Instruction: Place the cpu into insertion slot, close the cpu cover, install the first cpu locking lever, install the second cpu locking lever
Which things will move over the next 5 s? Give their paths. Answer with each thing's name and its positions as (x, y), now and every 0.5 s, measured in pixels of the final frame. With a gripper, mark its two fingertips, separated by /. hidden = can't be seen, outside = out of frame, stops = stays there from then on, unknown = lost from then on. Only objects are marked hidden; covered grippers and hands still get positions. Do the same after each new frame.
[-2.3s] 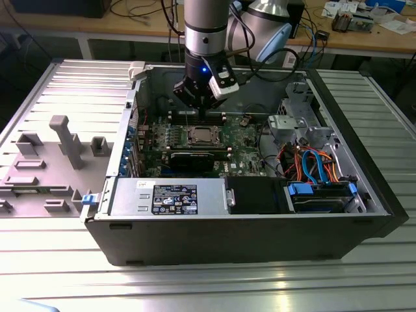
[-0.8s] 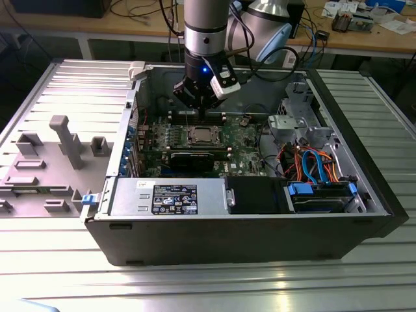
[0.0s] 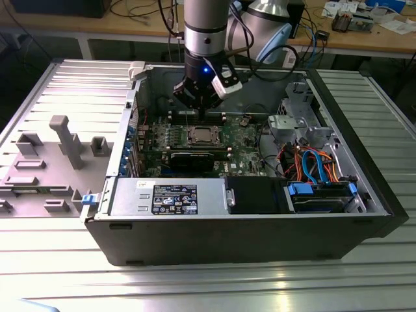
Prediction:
gripper: (201, 120)/(201, 120) (198, 120)/(198, 120) (194, 120)/(194, 120) (188, 119)/(188, 119) (182, 119)/(181, 119) (181, 119)/(181, 119) (180, 119)/(180, 119) (179, 119)/(178, 119) (179, 116)/(178, 116) stops

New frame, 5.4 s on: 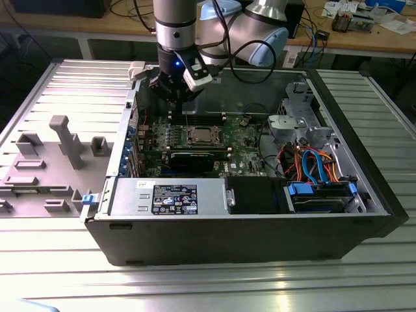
gripper: (180, 113)/(179, 113) (181, 112)/(181, 112) (185, 112)/(185, 112) (189, 113)/(189, 113) (192, 114)/(191, 114) (192, 114)/(192, 114) (192, 114)/(192, 114) (192, 114)/(192, 114) (192, 113)/(192, 113) (194, 113)/(194, 113) (196, 114)/(196, 114)

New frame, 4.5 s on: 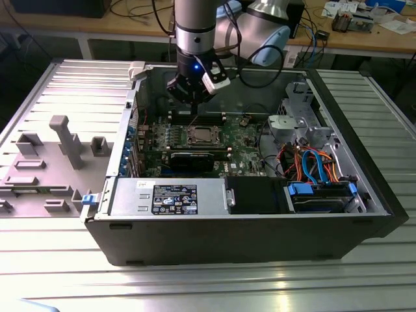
gripper: (194, 113)/(194, 113) (196, 114)/(196, 114) (197, 114)/(197, 114) (203, 117)/(203, 117) (204, 118)/(204, 118) (205, 119)/(205, 119) (206, 119)/(206, 119) (207, 120)/(207, 120) (207, 121)/(207, 121) stops

